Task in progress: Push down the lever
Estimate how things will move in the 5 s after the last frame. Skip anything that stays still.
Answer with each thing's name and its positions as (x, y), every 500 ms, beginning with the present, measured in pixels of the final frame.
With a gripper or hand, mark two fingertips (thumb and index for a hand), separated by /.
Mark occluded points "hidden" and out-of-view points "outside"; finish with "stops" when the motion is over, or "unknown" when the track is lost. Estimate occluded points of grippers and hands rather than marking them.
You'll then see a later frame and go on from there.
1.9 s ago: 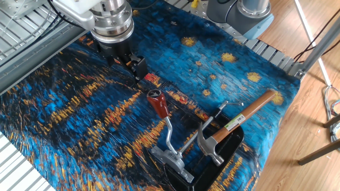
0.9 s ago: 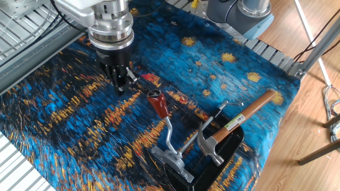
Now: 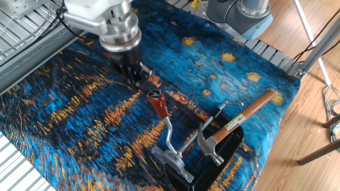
black robot gripper: (137, 90)/(140, 89) (132, 78)/(135, 77) (139, 87)/(142, 86) (143, 101)/(147, 100) (144, 100)/(147, 99) (144, 99)/(148, 99) (141, 95)/(145, 94) (138, 91)/(142, 90) (140, 90)/(144, 90) (142, 93)/(146, 92) (146, 98)/(149, 97)

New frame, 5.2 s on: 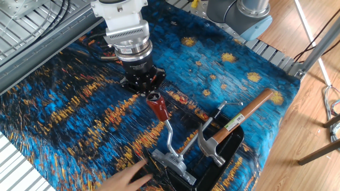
metal lever with red handle: (168, 133) (168, 133) (168, 133) (169, 133) (170, 134) (173, 136) (176, 139) (180, 141) (183, 143) (186, 145) (188, 147)
black robot gripper: (147, 100)/(151, 99) (149, 102)/(153, 101) (152, 104)/(155, 103) (153, 106)/(157, 105) (155, 107)/(159, 106) (162, 111)/(165, 110) (168, 115)/(172, 113) (174, 121)/(178, 119) (181, 125)/(185, 123) (188, 128)/(192, 126) (194, 131)/(198, 129)
human hand: (137, 190)/(152, 176) (141, 189)/(154, 169) (146, 187)/(156, 163) (146, 187)/(155, 161) (146, 187)/(154, 162) (146, 187)/(157, 162) (146, 187)/(161, 162) (147, 187)/(161, 162) (146, 187)/(160, 161) (146, 187)/(159, 159) (146, 187)/(157, 158)

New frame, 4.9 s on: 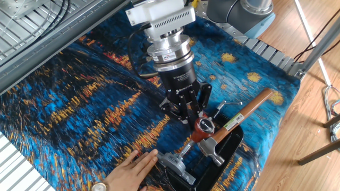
black robot gripper: (194, 131)/(198, 128) (195, 131)/(199, 129) (198, 132)/(202, 130) (201, 131)/(205, 129) (205, 129)/(209, 127) (198, 127)/(202, 125) (200, 128)/(204, 126) (202, 129)/(206, 127) (197, 132)/(201, 130) (194, 136)/(198, 134) (200, 134)/(204, 132)

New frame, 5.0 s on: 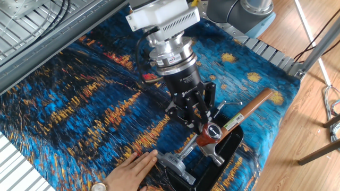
metal lever with red handle: (190, 150) (192, 152) (194, 156) (197, 159) (199, 163) (201, 167) (202, 170) stops
black robot gripper: (200, 134)/(204, 132) (205, 137)/(208, 135) (211, 146)/(214, 144) (217, 153)/(221, 151) (226, 161)/(229, 159) (232, 169)/(236, 167) (233, 174)/(237, 171) (233, 175)/(237, 172) (233, 172)/(236, 170) (232, 169)/(235, 167) (233, 164)/(236, 162)

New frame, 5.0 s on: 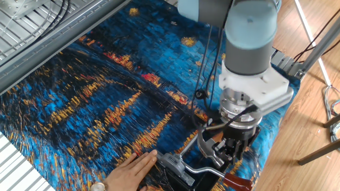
black robot gripper: (233, 164)/(236, 162) (230, 170)/(233, 168) (227, 167)/(230, 164) (224, 169)/(227, 167) (223, 183)/(226, 181) (224, 190)/(227, 188) (226, 189)/(229, 187) stops

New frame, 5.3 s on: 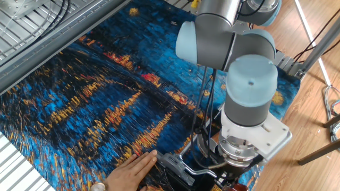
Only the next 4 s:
black robot gripper: (227, 190)/(230, 188) (226, 190)/(229, 190) (226, 190)/(229, 189) (233, 179)/(236, 176) (235, 164)/(239, 162) (213, 152)/(217, 152) (196, 142)/(200, 143) (190, 135)/(193, 136) (191, 133)/(194, 134)
human hand: (146, 187)/(157, 158) (146, 187)/(157, 158) (146, 187)/(157, 158) (134, 185)/(143, 161) (123, 183)/(130, 164) outside outside outside outside

